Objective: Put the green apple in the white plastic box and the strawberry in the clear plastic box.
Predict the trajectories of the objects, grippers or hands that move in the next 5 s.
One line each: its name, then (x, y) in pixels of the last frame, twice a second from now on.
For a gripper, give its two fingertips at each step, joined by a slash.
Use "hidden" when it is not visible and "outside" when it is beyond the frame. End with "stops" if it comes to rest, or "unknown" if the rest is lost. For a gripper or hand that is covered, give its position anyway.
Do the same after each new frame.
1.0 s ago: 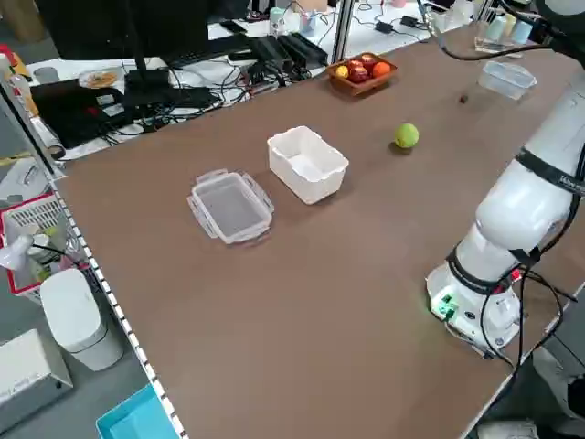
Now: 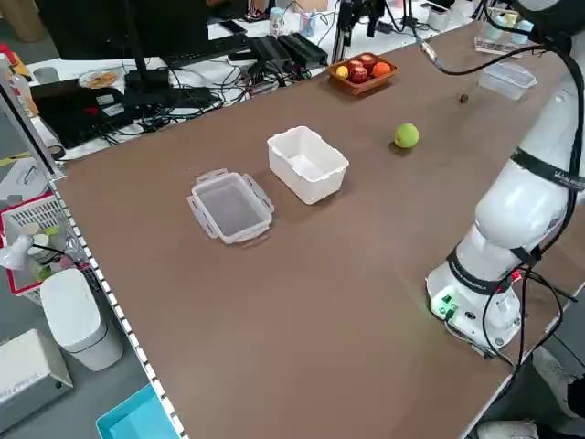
green apple: (407, 135) (407, 135) (407, 135) (407, 135) (407, 135) (400, 117) (373, 117) (335, 130) (316, 139) (312, 146) (311, 153)
small dark red strawberry: (463, 98) (463, 98) (463, 98) (463, 98) (463, 98) (463, 98) (471, 87) (482, 69) hidden hidden hidden
left gripper: (347, 46)/(370, 37) (370, 81)/(388, 70) (392, 117)/(406, 103) (397, 130)/(409, 116) (402, 143)/(413, 129) (394, 126)/(405, 111) (368, 127)/(379, 111) (330, 140)/(340, 123) (311, 149)/(322, 132) (306, 156)/(318, 139) (311, 123)/(327, 108)
right gripper: outside outside (467, 64)/(481, 60) (463, 81)/(477, 76) (460, 99)/(473, 92) (460, 101)/(470, 96) (468, 90)/(476, 87) (480, 72)/(486, 68) (490, 67)/(497, 64) (499, 73)/(506, 69) (501, 75)/(509, 70)

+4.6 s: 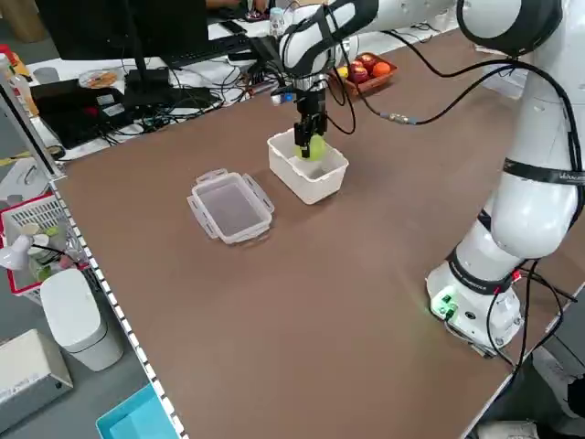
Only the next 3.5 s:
green apple: (311, 147) (311, 154) (311, 161) stops
left gripper: (305, 157)/(317, 140) (312, 114)/(329, 99) (319, 71)/(341, 59) (324, 45)/(348, 35) outside outside outside outside

